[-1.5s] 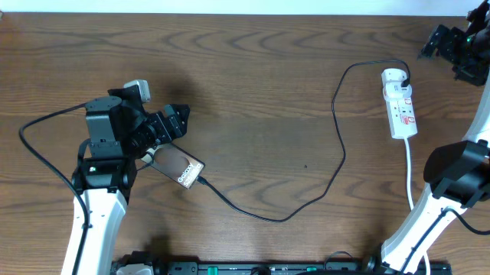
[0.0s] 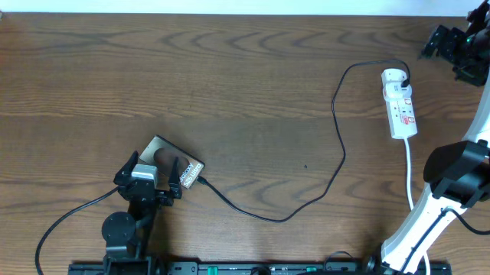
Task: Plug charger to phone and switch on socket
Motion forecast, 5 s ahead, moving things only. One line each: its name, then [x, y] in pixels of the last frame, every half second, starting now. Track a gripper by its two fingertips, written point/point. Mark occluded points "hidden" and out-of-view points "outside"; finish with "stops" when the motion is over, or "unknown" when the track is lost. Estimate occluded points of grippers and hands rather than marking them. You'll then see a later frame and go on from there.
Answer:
robot's right gripper: [422, 54]/[458, 75] [422, 54]/[458, 75] [423, 54]/[458, 74] [408, 36]/[446, 50] [372, 78]/[415, 81] [371, 121]/[416, 122] [352, 134]/[395, 126] [349, 151]/[392, 142] [350, 158]/[392, 153] [349, 160]/[389, 158] [354, 156]/[396, 154]

